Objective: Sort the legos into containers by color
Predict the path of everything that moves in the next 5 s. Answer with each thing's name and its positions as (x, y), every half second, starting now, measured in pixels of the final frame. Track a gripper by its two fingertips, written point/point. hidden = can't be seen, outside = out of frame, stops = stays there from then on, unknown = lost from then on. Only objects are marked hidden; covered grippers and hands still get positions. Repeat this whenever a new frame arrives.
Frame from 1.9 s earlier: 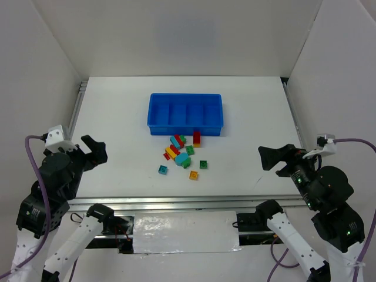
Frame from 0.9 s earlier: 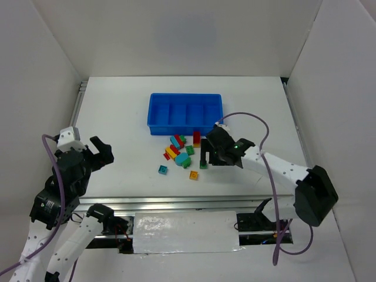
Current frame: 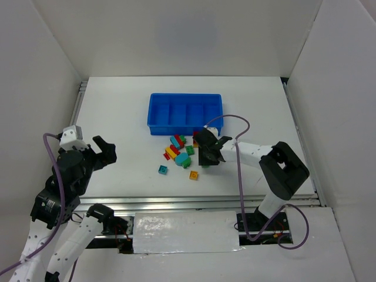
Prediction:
green square brick: (205, 163) hidden hidden (210, 120) (209, 122) (209, 122) (209, 122) (209, 122) hidden (209, 122) (209, 121)
robot's right gripper: (202, 163)/(209, 163) (208, 109)/(215, 110) (215, 103)/(221, 103) (209, 102)/(224, 103) (185, 139)/(202, 138) (186, 149)/(198, 147) (184, 151)/(194, 150) (186, 152)/(192, 151) (185, 134)/(192, 133) (211, 108)/(218, 109) (206, 112)/(223, 112)

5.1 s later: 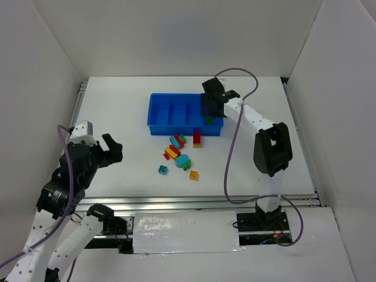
green square brick: (186, 165) (186, 165) (186, 165) (186, 165) hidden hidden hidden hidden (178, 183) (170, 182) (169, 182)
teal oval brick: (182, 161) (182, 161) (182, 161) hidden (179, 159) (171, 154) (166, 156) (164, 155) (167, 152) (135, 136) hidden
robot's left gripper: (100, 148)/(121, 144) (99, 148)/(121, 144) (99, 148)/(120, 144) (99, 148)/(120, 144) (99, 148)/(120, 144) (131, 146)/(146, 142) (159, 152)/(167, 148) (169, 155)/(172, 154) (168, 153)/(171, 153) (134, 137)/(141, 136) (100, 145)/(109, 141)
robot's right gripper: (206, 116)/(223, 116) (177, 152)/(196, 149) (178, 165)/(193, 156) (179, 167)/(189, 160) (181, 164)/(189, 159) (174, 159)/(182, 151) (170, 163)/(177, 154) (166, 164)/(173, 154) (172, 168)/(184, 153) (182, 158)/(199, 153) (163, 177)/(179, 170)

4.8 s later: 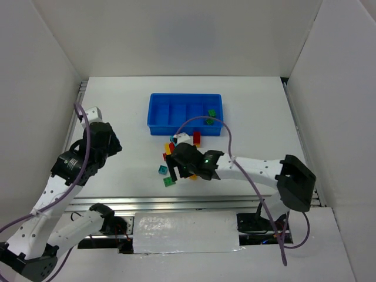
green square brick: (169, 182) (169, 182) hidden hidden hidden (214, 119) stops
teal oval brick: hidden (99, 145) (100, 145) (100, 144) (108, 144) (123, 141) (155, 114) (179, 89) hidden (195, 120) hidden
robot's left gripper: (109, 143)/(117, 140) (95, 149)/(104, 145) (96, 148)/(105, 144) (97, 148)/(106, 144) (103, 147)/(112, 145) (118, 145)/(127, 144) (151, 115)/(159, 114) (189, 96)/(195, 96) (190, 101)/(197, 101) (184, 101)/(200, 102) (145, 100)/(165, 97)
robot's right gripper: (171, 174)/(188, 167) (162, 182)/(178, 174) (165, 183)/(174, 178) (164, 178)/(173, 173) (200, 117)/(210, 117) (205, 111)/(221, 111) (210, 108)/(230, 111) (217, 126)/(235, 129) (219, 129)/(237, 131) (218, 130)/(237, 131) (197, 137)/(215, 137)

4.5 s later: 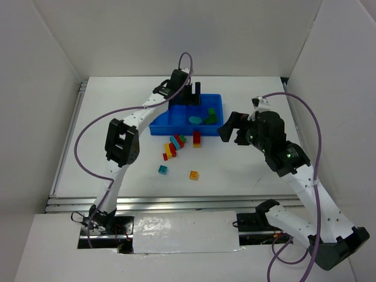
small green brick: (182, 139) (182, 139) (182, 139) (182, 139) hidden hidden hidden hidden hidden (170, 148) (175, 153)
long red brick: (179, 141) (179, 141) (179, 141) (179, 141) (178, 142) (178, 145) hidden hidden hidden (166, 152) (170, 156)
long teal brick: (175, 143) (175, 143) (175, 143) (175, 143) (175, 143) (173, 147) (166, 148) (160, 150) hidden (159, 154) (163, 158)
robot's left gripper: (184, 101)/(200, 102) (144, 100)/(165, 97) (105, 143)/(127, 136) (98, 151)/(120, 144) (100, 151)/(122, 145) (102, 150)/(123, 145) (119, 148)/(137, 141) (148, 140)/(161, 135) (160, 140)/(165, 138) (158, 140)/(164, 140) (169, 147)/(172, 150)
robot's right gripper: (218, 130)/(237, 131) (197, 137)/(215, 137) (170, 138)/(186, 134) (175, 139)/(190, 134) (173, 145)/(186, 141) (173, 149)/(185, 145) (168, 147)/(181, 142) (160, 152)/(172, 147) (156, 150)/(169, 145) (170, 155)/(182, 148) (180, 151)/(181, 144)

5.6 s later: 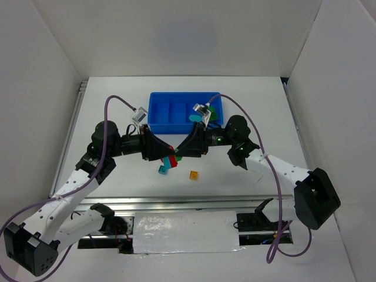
small green brick: (177, 156) (192, 140) hidden (211, 108) hidden hidden hidden hidden hidden hidden hidden
long red brick: (172, 157) (168, 153) (156, 148) (153, 128) (168, 104) (180, 104) (186, 111) (187, 116) (188, 110) (190, 108) (192, 101)
long teal brick: (166, 159) (162, 156) (150, 152) (147, 132) (163, 107) (174, 106) (180, 112) (182, 117) (182, 110) (184, 109) (186, 101)
robot's left gripper: (172, 148)/(175, 151) (167, 144)/(170, 147) (149, 137)/(155, 138) (144, 131)/(151, 131) (164, 89)/(168, 87) (181, 98)/(184, 97) (187, 107)/(189, 105) (190, 111)/(191, 110) (191, 102)/(191, 101) (192, 104)/(194, 102) (190, 98)/(193, 96)
robot's right gripper: (175, 154)/(175, 151) (191, 136)/(192, 135) (212, 102)/(218, 104) (208, 103)/(224, 106) (187, 104)/(198, 105) (182, 126)/(188, 130) (182, 123)/(186, 125) (185, 112)/(186, 113) (187, 115)/(187, 115) (188, 113)/(187, 114) (190, 105)/(190, 106)

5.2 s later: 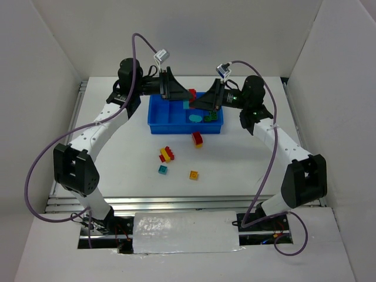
long red brick: (192, 99) (202, 98) (219, 98) (219, 101) (214, 101) (186, 98) (177, 112) (181, 112) stops
long teal brick: (186, 99) (188, 96) (191, 92) (197, 102) (195, 110) (196, 110) (196, 110) hidden hidden hidden hidden
robot's left gripper: (191, 98)/(193, 96) (194, 96)/(194, 95) (193, 89)/(195, 87) (190, 106)/(197, 104) (184, 103)/(197, 100) (114, 89)/(130, 78) (117, 116)/(132, 106) (120, 113)/(135, 104) (125, 114)/(139, 105) (125, 112)/(139, 103) (128, 112)/(141, 104)
robot's right gripper: (190, 103)/(191, 104) (196, 102)/(196, 103) (216, 101)/(219, 103) (218, 104)/(221, 107) (211, 105)/(215, 107) (180, 101)/(185, 103) (169, 106)/(181, 111) (187, 115)/(202, 116) (192, 136)/(207, 132) (192, 141)/(202, 138) (186, 141)/(192, 139)

